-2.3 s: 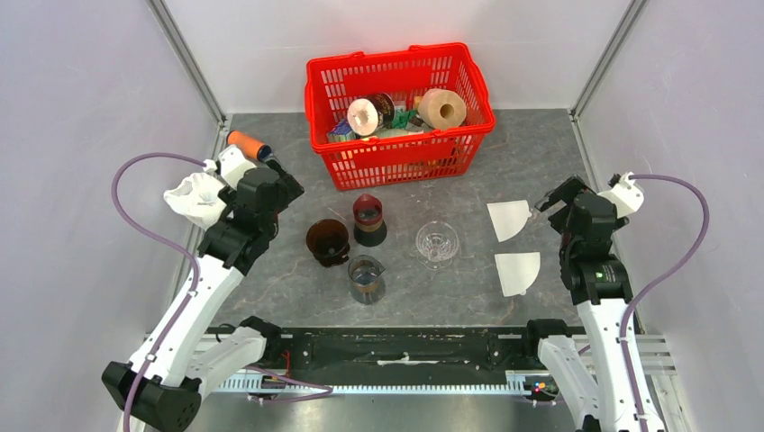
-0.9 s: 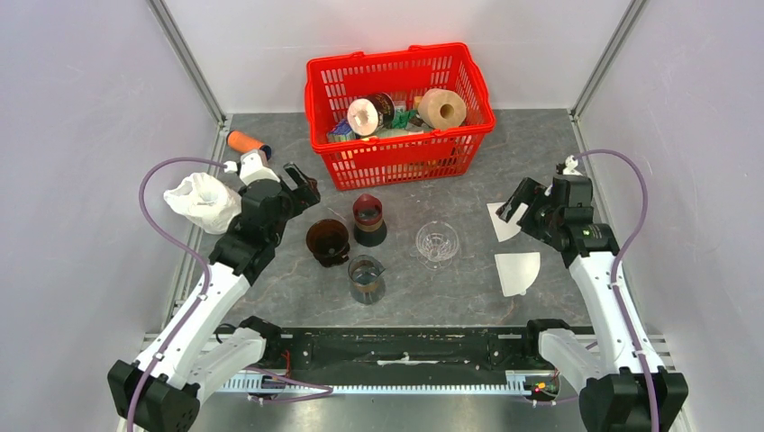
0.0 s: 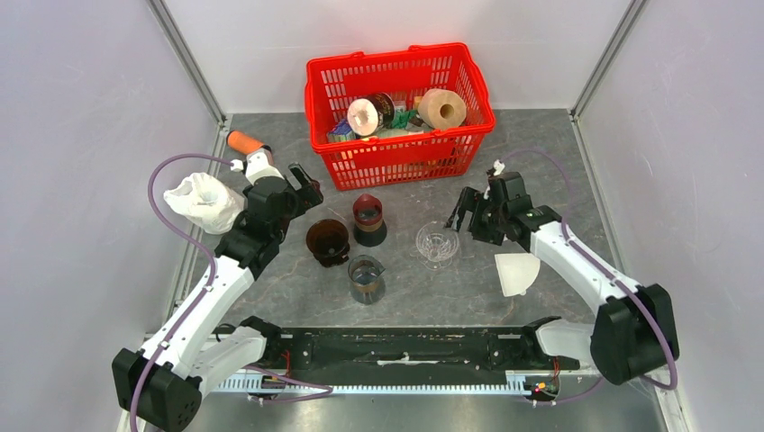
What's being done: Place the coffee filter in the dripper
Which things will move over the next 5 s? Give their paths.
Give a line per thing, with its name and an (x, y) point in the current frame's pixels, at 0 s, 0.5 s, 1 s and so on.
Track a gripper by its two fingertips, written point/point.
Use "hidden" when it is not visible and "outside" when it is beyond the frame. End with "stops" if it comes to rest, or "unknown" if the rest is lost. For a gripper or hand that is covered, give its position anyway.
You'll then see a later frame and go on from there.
clear glass coffee dripper: (437, 242) (437, 242) (436, 242) (430, 234) (411, 200) (375, 202) (366, 199) stops
robot's right gripper: (446, 226)/(474, 235) (446, 235)/(462, 242) (448, 240)/(453, 242) (449, 238)/(450, 239) (431, 199)/(432, 199) (393, 197)/(394, 197) (384, 195)/(385, 195) (384, 193)/(385, 193) (383, 195)/(384, 195) (381, 195)/(386, 195) (372, 190)/(391, 191)

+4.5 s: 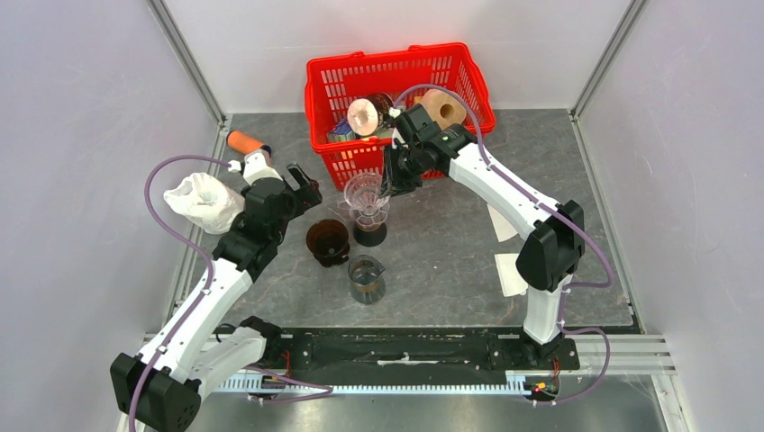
white paper coffee filter: (517, 273) (517, 273) (517, 273) (517, 273) (517, 273) (517, 273) (517, 273) (516, 272) (512, 264) (492, 241) (464, 217)
robot's left gripper: (286, 196)/(315, 182) (286, 196)/(315, 182) (286, 197)/(315, 183) (285, 197)/(314, 182) (286, 197)/(315, 183) (285, 197)/(314, 183) (284, 197)/(313, 182) (284, 197)/(313, 182) (285, 197)/(314, 183) (296, 195)/(324, 184) (344, 185)/(365, 188)
robot's right gripper: (381, 195)/(386, 195) (371, 190)/(391, 190) (392, 173)/(424, 176) (491, 199)/(524, 216) (516, 255)/(544, 279) (514, 270)/(538, 294) (515, 270)/(535, 290) (521, 275)/(531, 286) (518, 271)/(520, 273) (495, 248)/(496, 249) (468, 222)/(469, 222)

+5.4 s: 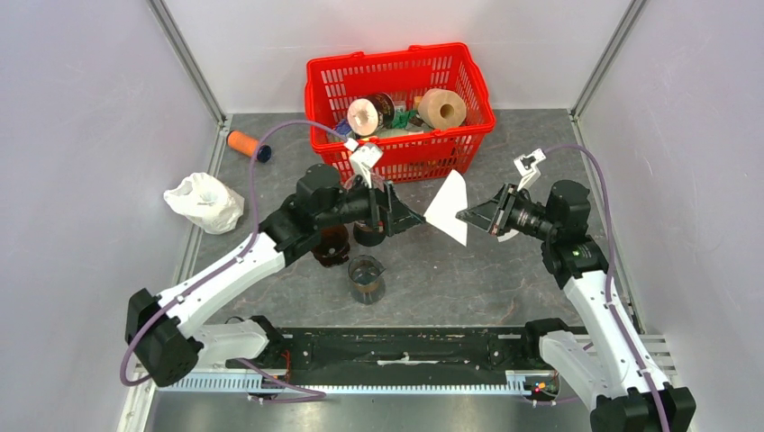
white paper coffee filter: (449, 209) (444, 206) (442, 206) (440, 210) (437, 227) (437, 241) (438, 238) stops
robot's left gripper: (405, 207)/(424, 217) (425, 218)/(438, 226) (434, 222)/(434, 222) (432, 227)/(432, 227) (421, 245)/(421, 245) (420, 255)/(420, 255) (421, 244)/(421, 244) (421, 237)/(421, 237) (421, 240)/(421, 240) (420, 246)/(420, 246) (420, 249)/(420, 249)
robot's right gripper: (458, 214)/(459, 214) (452, 210)/(453, 210) (450, 210)/(452, 210) (451, 209)/(467, 209) (466, 214)/(491, 214) (455, 228)/(476, 223) (454, 238)/(472, 229) (454, 243)/(472, 234) (465, 234)/(489, 230) (461, 234)/(484, 229) (457, 237)/(478, 231)

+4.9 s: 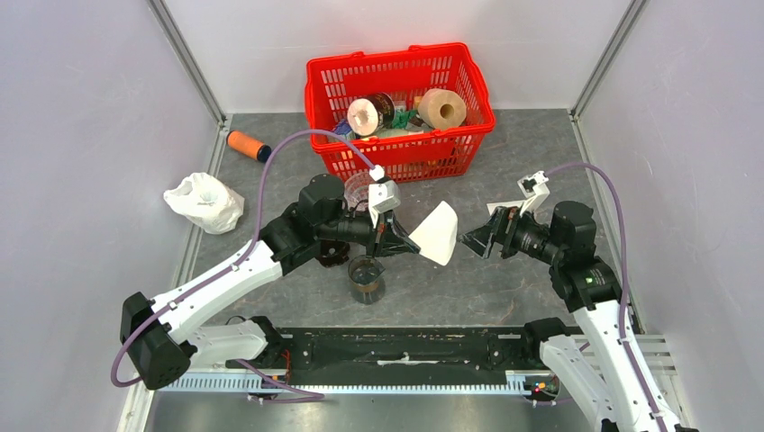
white paper coffee filter: (436, 234) (438, 238) (438, 235) (439, 232) (441, 231) (440, 232) (438, 235) (437, 216) (438, 217) (438, 221) (441, 224)
robot's left gripper: (420, 249)/(420, 249) (420, 248)/(420, 248) (420, 240)/(420, 240) stops
robot's right gripper: (458, 236)/(479, 230) (456, 242)/(475, 234) (458, 245)/(477, 237) (457, 243)/(476, 237) (455, 238)/(471, 231) (451, 242)/(459, 231) (451, 242)/(456, 227) (462, 228)/(482, 221) (464, 232)/(488, 230) (463, 228)/(486, 225) (460, 231)/(482, 225)

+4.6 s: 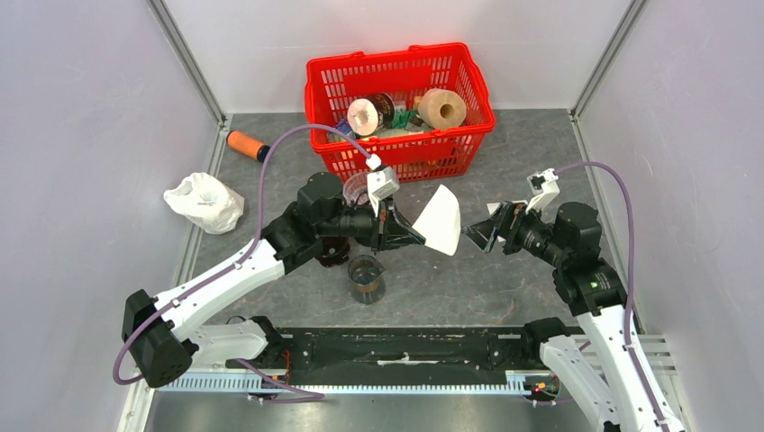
white paper coffee filter: (439, 222) (442, 224) (443, 227) (444, 229) (444, 230) (442, 236) (443, 237) (445, 237) (447, 236) (445, 233) (440, 233)
robot's left gripper: (425, 240)/(425, 240) (425, 239)/(425, 239) (426, 238)/(426, 238) (426, 243)/(426, 243) (427, 240)/(427, 240) (429, 242)/(429, 242) (429, 242)/(429, 242) (431, 243)/(431, 243) (441, 240)/(441, 254) (447, 244)/(447, 244) (440, 245)/(440, 245)
robot's right gripper: (463, 228)/(486, 224) (460, 232)/(482, 226) (461, 241)/(483, 235) (464, 240)/(487, 234) (463, 241)/(485, 234) (454, 239)/(468, 227) (452, 246)/(459, 227) (453, 234)/(453, 230) (451, 229)/(451, 229) (451, 234)/(460, 222) (465, 249)/(486, 235)

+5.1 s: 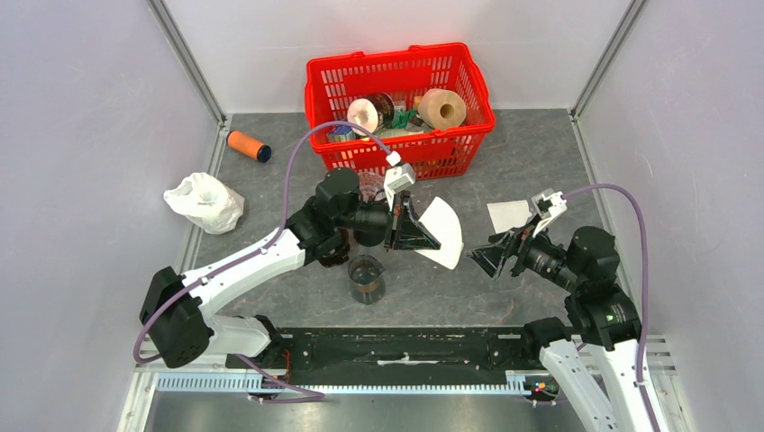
white paper coffee filter: (439, 233) (439, 234) (439, 234) (439, 235) (439, 237) (435, 247) (425, 258) stops
robot's left gripper: (440, 245)/(440, 245) (440, 246)/(440, 246) (440, 246)/(440, 246) (440, 246)/(440, 246) (440, 246)/(440, 246) (430, 262)/(430, 262) (417, 263)/(417, 263) stops
robot's right gripper: (466, 249)/(488, 237) (464, 245)/(485, 232) (463, 242)/(485, 230) (463, 241)/(485, 231) (462, 247)/(482, 234) (459, 267)/(473, 247) (451, 274)/(450, 254) (445, 287)/(440, 269) (438, 278)/(438, 278) (434, 263)/(434, 263) (432, 261)/(432, 261)

